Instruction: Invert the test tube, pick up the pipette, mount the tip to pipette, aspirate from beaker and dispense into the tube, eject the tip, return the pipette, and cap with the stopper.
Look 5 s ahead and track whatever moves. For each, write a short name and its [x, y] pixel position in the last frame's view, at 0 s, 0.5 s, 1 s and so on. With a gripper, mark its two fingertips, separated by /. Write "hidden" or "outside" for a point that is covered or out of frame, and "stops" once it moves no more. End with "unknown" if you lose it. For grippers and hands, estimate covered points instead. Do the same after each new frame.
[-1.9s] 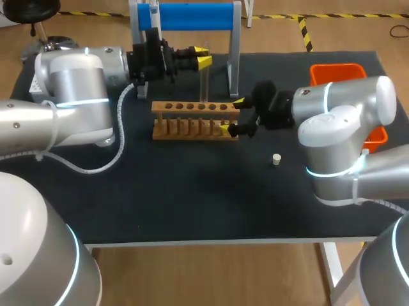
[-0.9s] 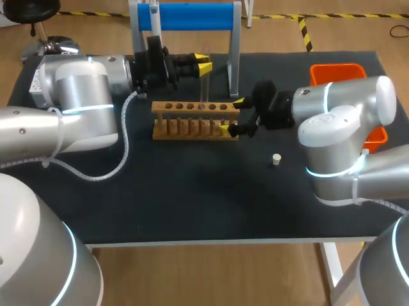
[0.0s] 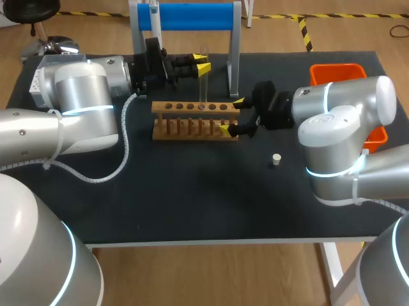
clear glass test tube: [204, 78] [203, 79] [203, 82] [202, 84] [202, 87] [201, 90] [201, 92] [200, 95] [200, 97] stops
robot's left gripper: [209, 60]/[210, 64] [208, 60]/[209, 65] [208, 64]/[210, 69] [208, 66]/[209, 71] [207, 70]/[209, 75] [207, 73]/[208, 78] [205, 76]/[207, 80] [204, 79]/[206, 83] [204, 81]/[206, 85] [201, 79]/[207, 90] [178, 76]/[187, 93]

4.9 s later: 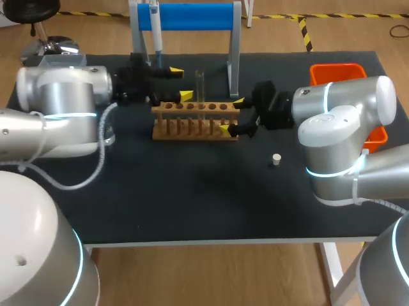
robot's left gripper: [184, 74]/[192, 92] [135, 92]/[148, 109] [121, 97]/[136, 114] [96, 97]/[116, 112] [49, 100]/[76, 109] [31, 98]/[61, 103] [32, 90]/[62, 94] [34, 82]/[64, 85] [37, 80]/[66, 82] [39, 78]/[68, 80] [45, 77]/[67, 79]

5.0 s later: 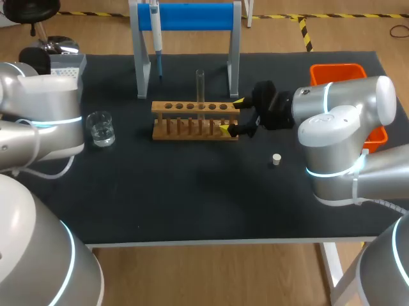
robot's left gripper: [45, 77]/[67, 79] [45, 73]/[66, 74] [50, 70]/[63, 71] [50, 68]/[63, 69] [51, 68]/[63, 69] [52, 69]/[63, 70] [53, 70]/[62, 70] [53, 70]/[62, 71] [56, 70]/[60, 71] [57, 70]/[59, 70] [56, 65]/[58, 65]

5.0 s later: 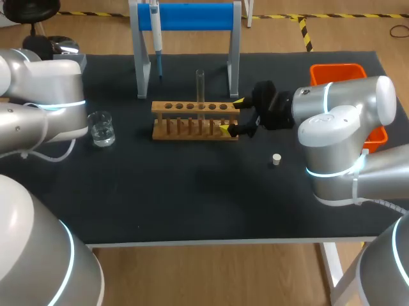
translucent blue pipette tip: hidden hidden hidden hidden hidden [92, 61] [116, 69] [154, 78] [183, 85] [188, 87] [193, 89]
robot's left gripper: [56, 65]/[58, 65] [52, 58]/[54, 58] [50, 50]/[53, 50] [76, 43]/[78, 44] [95, 50]/[97, 51] [90, 49]/[91, 50] [119, 60]/[120, 61] [162, 68]/[162, 70] [191, 74]/[191, 76] [201, 77]/[202, 79] [202, 79]/[203, 81]

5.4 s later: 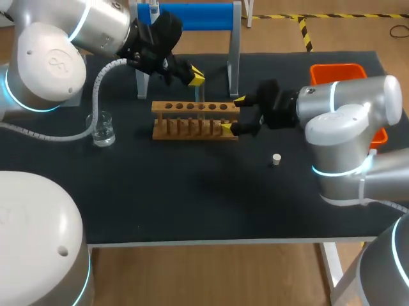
translucent blue pipette tip: [197, 90] [197, 90] [197, 90] [197, 90] [197, 90] [197, 90] [197, 90] [197, 90] [197, 90] [198, 91] [207, 96]
robot's right gripper: [221, 127]/[232, 106] [237, 127]/[240, 101] [249, 127]/[247, 100] [238, 120]/[232, 94] [218, 116]/[212, 92] [201, 107]/[198, 93] [195, 101]/[193, 91] [191, 99]/[189, 89] [188, 97]/[187, 90] [187, 93]/[187, 92] [195, 99]/[195, 97]

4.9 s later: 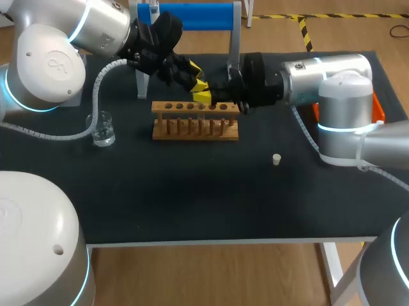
translucent blue pipette tip: [201, 93] [231, 109] [255, 118] [279, 127] [293, 133] stops
robot's left gripper: [201, 74]/[205, 86] [199, 68]/[207, 92] [199, 68]/[207, 92] [199, 68]/[207, 92] [199, 68]/[207, 92] [186, 65]/[197, 88] [145, 48]/[160, 67] [129, 43]/[150, 59] [127, 36]/[153, 48] [128, 33]/[156, 42] [128, 32]/[158, 39]
robot's right gripper: [191, 96]/[191, 95] [221, 112]/[220, 110] [261, 124]/[261, 122] [279, 133]/[279, 132] [283, 135]/[283, 134] stops

